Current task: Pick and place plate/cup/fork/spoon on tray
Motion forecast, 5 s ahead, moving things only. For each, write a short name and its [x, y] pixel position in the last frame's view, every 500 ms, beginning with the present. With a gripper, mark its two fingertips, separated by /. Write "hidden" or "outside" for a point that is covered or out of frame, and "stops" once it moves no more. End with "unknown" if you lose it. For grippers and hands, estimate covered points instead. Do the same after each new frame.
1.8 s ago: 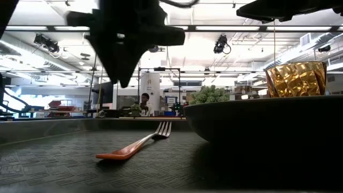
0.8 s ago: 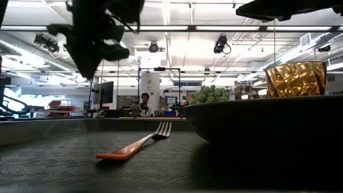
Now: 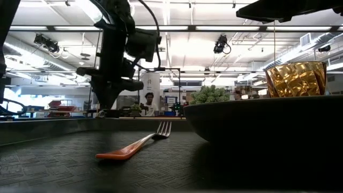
spoon with wooden handle: hidden hidden hidden hidden hidden hidden [122, 96] [114, 106] [105, 115] [79, 120] [61, 132]
robot's left gripper: [104, 108]/[109, 110] [94, 121]/[99, 123] [100, 117]/[107, 118] [97, 126]/[108, 127] [99, 130]/[102, 130] [107, 119]/[110, 119] [128, 98]/[131, 98] [125, 88]/[130, 87] [118, 110]/[124, 108] [108, 118]/[115, 115] [93, 129]/[102, 128]

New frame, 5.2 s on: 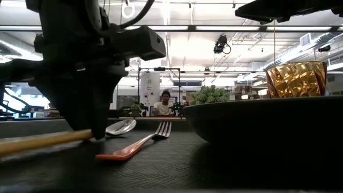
robot's left gripper: [88, 140]/[99, 138] [88, 112]/[108, 109] [169, 55]/[171, 53] [184, 42]/[184, 42] [148, 45]/[148, 45] [134, 25]/[134, 25] [114, 23]/[114, 23] [102, 19]/[102, 18] outside [70, 1]/[70, 1] [68, 13]/[67, 13]
robot's right gripper: [238, 11]/[235, 13] [238, 9]/[235, 11] [239, 10]/[236, 12] [244, 9]/[242, 11] [252, 13]/[250, 15] [260, 17]/[258, 19] [265, 23]/[265, 24] [261, 32]/[261, 32] stops

